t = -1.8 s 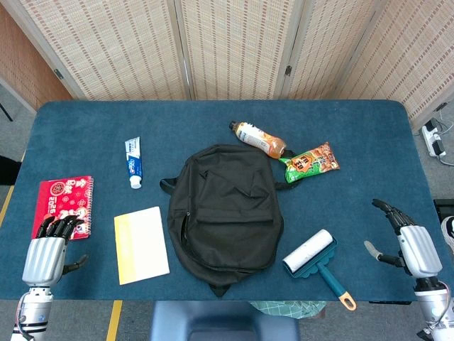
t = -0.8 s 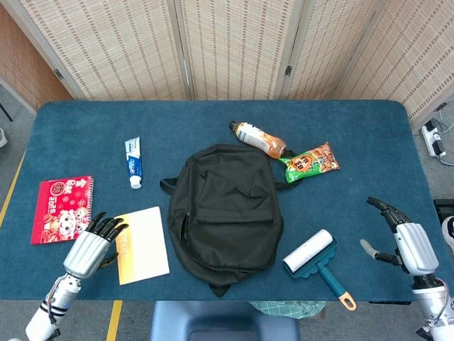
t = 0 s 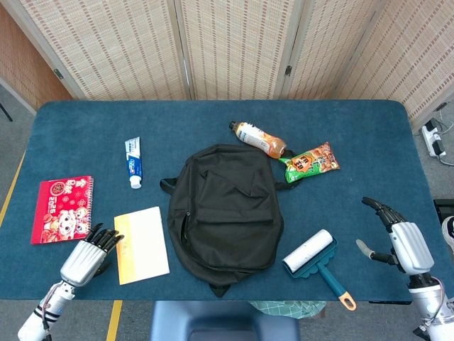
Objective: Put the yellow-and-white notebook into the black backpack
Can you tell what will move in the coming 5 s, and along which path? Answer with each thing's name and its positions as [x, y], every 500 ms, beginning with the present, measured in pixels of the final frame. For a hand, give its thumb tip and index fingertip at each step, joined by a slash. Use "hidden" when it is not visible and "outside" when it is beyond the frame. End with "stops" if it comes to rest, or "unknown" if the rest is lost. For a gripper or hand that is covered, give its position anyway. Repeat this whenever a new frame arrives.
yellow-and-white notebook: [141, 245] [143, 244] [149, 240] [153, 237] [157, 234] [159, 232] [160, 230] [160, 230] [158, 230] [153, 231] [142, 230]
left robot hand: [111, 261]/[123, 236] [119, 267]/[134, 238] [127, 262]/[139, 236] [132, 260]/[143, 232] [137, 255]/[146, 231] [143, 254]/[154, 230] [148, 253]/[161, 229] [149, 254]/[159, 232] [146, 256]/[155, 237] [141, 256]/[150, 239] [127, 252]/[135, 235]
right robot hand: [357, 240]/[362, 201] [358, 240]/[363, 201] [359, 240]/[365, 200] [360, 240]/[366, 201] [362, 240]/[368, 201] [363, 240]/[370, 201] [365, 240]/[372, 201] [365, 240]/[372, 201] [364, 239]/[371, 201] [361, 239]/[368, 201] [347, 242]/[349, 202]

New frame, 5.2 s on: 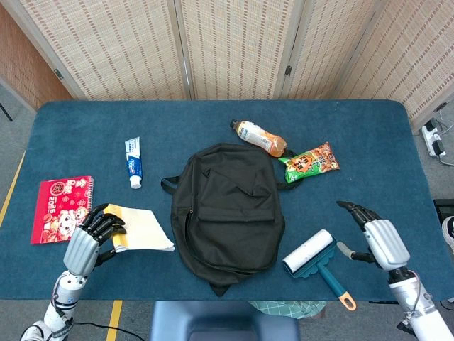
yellow-and-white notebook: [138, 229] [134, 230] [131, 231] [131, 233] [131, 232] [138, 235] [160, 250] [192, 250] [215, 237] [213, 227] [210, 217]
black backpack: [228, 214] [228, 214] [228, 214] [228, 214] [227, 214] [226, 214] [223, 212] [217, 210] [214, 209] [212, 210] [209, 212]
left robot hand: [118, 249]/[126, 232] [113, 252]/[120, 234] [110, 254]/[117, 236] [111, 254]/[118, 236] [111, 254]/[117, 236] [117, 257]/[124, 239] [136, 269]/[145, 254] [167, 266]/[177, 252] [193, 252]/[203, 239] [201, 246]/[211, 233] [202, 236]/[213, 222]
right robot hand: [338, 243]/[337, 202] [285, 263]/[271, 230] [258, 273]/[239, 244] [248, 274]/[227, 243] [241, 263]/[227, 238] [230, 226]/[222, 210] [210, 195]/[206, 181] [196, 186]/[196, 175] [189, 185]/[188, 174] [189, 195]/[185, 181] [191, 201]/[184, 185]

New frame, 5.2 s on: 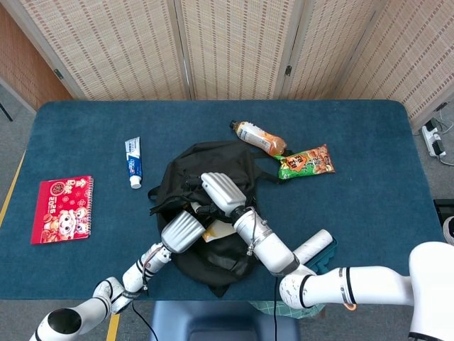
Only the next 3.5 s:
yellow-and-white notebook: [208, 212] [202, 203] [199, 198] [197, 197] [195, 198] [197, 201] hidden hidden
left robot hand: [201, 231]/[211, 217] [196, 220]/[204, 205] [195, 216]/[199, 197] [190, 223]/[194, 199] [180, 236]/[186, 207] [155, 246]/[160, 211] [129, 245]/[130, 207] [106, 242]/[105, 203]
right robot hand: [192, 203]/[184, 187] [193, 210]/[184, 189] [194, 209]/[186, 187] [197, 198]/[191, 182] [199, 195]/[193, 181] [200, 211]/[194, 182] [204, 231]/[203, 181] [264, 209]/[257, 178]

